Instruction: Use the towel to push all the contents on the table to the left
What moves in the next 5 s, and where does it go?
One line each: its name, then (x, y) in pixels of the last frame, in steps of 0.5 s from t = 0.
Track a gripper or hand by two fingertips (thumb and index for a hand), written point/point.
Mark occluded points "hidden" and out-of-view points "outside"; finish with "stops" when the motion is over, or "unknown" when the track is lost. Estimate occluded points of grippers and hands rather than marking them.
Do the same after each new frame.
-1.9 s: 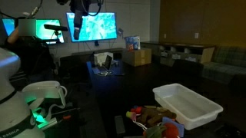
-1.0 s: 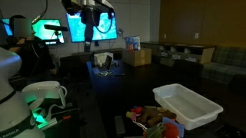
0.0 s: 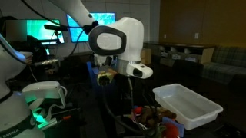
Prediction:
human hand on the left: (30, 57)/(32, 59) (31, 68)/(33, 71) (28, 72)/(30, 74) (27, 73)/(29, 76) (25, 75)/(28, 78) (25, 76)/(28, 79) (25, 77)/(28, 80) outside outside outside outside
human hand on the right: (49, 72)/(52, 74) (47, 73)/(49, 75) (42, 73)/(45, 76) (41, 74)/(44, 76) (41, 74)/(43, 76) (41, 74)/(44, 77) (43, 75)/(45, 77) stops
gripper: (125, 119)/(121, 105) outside/(139, 134) outside outside outside outside outside outside outside outside outside

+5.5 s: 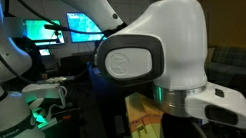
human hand on the left: outside outside (31, 59)/(33, 61) (30, 65)/(32, 67) (30, 72)/(33, 75) (30, 76)/(33, 78) (24, 77)/(27, 79) (28, 74)/(31, 76) (35, 72)/(39, 74) (43, 69)/(47, 71) (50, 66)/(54, 68)
gripper: outside outside outside outside outside outside outside outside outside outside (114, 136)/(113, 136)

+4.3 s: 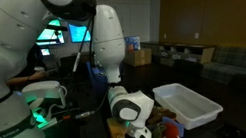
white cloth towel: hidden (123, 134) (116, 125) (111, 114) (108, 104) (108, 102) (110, 109) hidden hidden hidden hidden
human hand on the left: (41, 71)/(45, 72) (48, 67)/(51, 69) (55, 64)/(58, 66) (60, 62)/(64, 63) (60, 61)/(64, 62) (56, 63)/(60, 64) (47, 63)/(51, 64) (42, 67)/(46, 68) (39, 72)/(42, 74) (35, 77)/(39, 79) (42, 76)/(46, 78)
gripper: outside outside (113, 127)/(112, 126) (109, 113)/(108, 112) (106, 103)/(106, 102) (107, 101)/(106, 101) (109, 110)/(109, 109) (104, 123)/(104, 123) outside outside outside

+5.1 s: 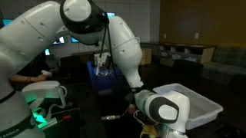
white cloth towel: hidden hidden (140, 134) (134, 128) (126, 116) (120, 105) (118, 103) (117, 101) (115, 102) (113, 113) (133, 128)
brown plush toy: hidden hidden (156, 111) (154, 108) (151, 104) (148, 101) stops
red and green plush toy: hidden hidden (148, 120) (145, 114) (139, 106) (135, 102) (134, 103) (134, 103) stops
grey eraser block: (130, 96) (130, 96) (130, 96) (130, 96) (128, 93) (126, 88) (126, 88) (126, 88) (126, 88) hidden hidden
yellow tub with pink lid: (132, 110) (130, 109) (129, 108) (125, 107) (123, 105) hidden hidden hidden (116, 90) hidden (118, 89)
human hand on the left: (44, 75)/(48, 77) (49, 72)/(53, 73) (53, 68)/(57, 70) (58, 66)/(62, 68) (63, 63)/(67, 65) (66, 60)/(69, 62) (59, 59)/(62, 60) (51, 57)/(55, 58) (44, 55)/(47, 56) (35, 52)/(39, 54) (34, 51)/(38, 53)
gripper: outside outside outside (131, 128)/(131, 127) (125, 114)/(125, 114) (120, 101)/(120, 100) (116, 93)/(116, 92) (117, 95)/(117, 94) (117, 105)/(117, 104) (114, 115)/(114, 114) (130, 125)/(130, 124)

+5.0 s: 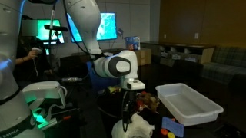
white cloth towel: (133, 128) (159, 131) (185, 133) (188, 133) (186, 132) (178, 130) (167, 124) (151, 110) (140, 98) (138, 94) (141, 93)
brown plush toy: (148, 101) (148, 101) (148, 101) (148, 101) (148, 101) (148, 101) (146, 100) (135, 93) (125, 89) (123, 88) (123, 88)
red and green plush toy: (135, 105) (133, 106) (133, 106) (133, 106) (133, 106) (133, 106) (133, 106) (123, 101) (115, 100) stops
blue sponge: (173, 127) (173, 127) (173, 127) (173, 127) (169, 126) (160, 121) (148, 113) (135, 103) (128, 98) hidden hidden
grey eraser block: hidden (126, 88) (126, 88) (126, 88) (126, 88) (126, 88) (126, 88) (124, 85) (122, 81) stops
human hand on the left: (34, 51)/(38, 53) (42, 57)/(45, 59) (55, 63)/(58, 65) (61, 67)/(65, 68) (63, 67)/(66, 69) (61, 64)/(65, 66) (64, 60)/(68, 62) (69, 58)/(73, 59) (71, 55)/(75, 56) (64, 48)/(67, 50) (47, 42)/(51, 44)
gripper: (130, 125)/(130, 124) (154, 132)/(155, 131) (184, 136)/(184, 135) (194, 136)/(194, 136) (185, 131)/(185, 130) (175, 125)/(175, 124) (162, 114)/(162, 113) (147, 102)/(147, 101) (135, 92)/(135, 92) (134, 86)/(134, 86) (139, 83)/(139, 83)

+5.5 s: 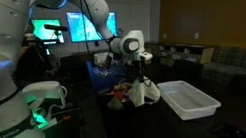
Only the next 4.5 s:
white cloth towel: (144, 92) (151, 112) (142, 127) (130, 133) (125, 130) (123, 119) (122, 105) (123, 97) (124, 93) (125, 90)
red and green plush toy: (115, 100) (115, 100) (115, 100) (115, 100) (115, 100) (115, 97) (114, 91) (115, 89) stops
human hand on the left: (32, 37)/(35, 38) (30, 49)/(34, 50) (38, 59)/(41, 61) (47, 65)/(51, 67) (56, 65)/(60, 66) (63, 61)/(67, 62) (68, 57)/(72, 58) (65, 52)/(68, 53) (56, 47)/(59, 48) (51, 44)/(55, 46)
gripper: (142, 83)/(142, 83) (146, 95)/(146, 95) (137, 128)/(137, 127) (123, 136)/(123, 136) (117, 128)/(117, 127) (121, 113)/(120, 112) (119, 97)/(119, 96) (117, 86)/(117, 85) (121, 82)/(121, 81) (130, 83)/(130, 82)

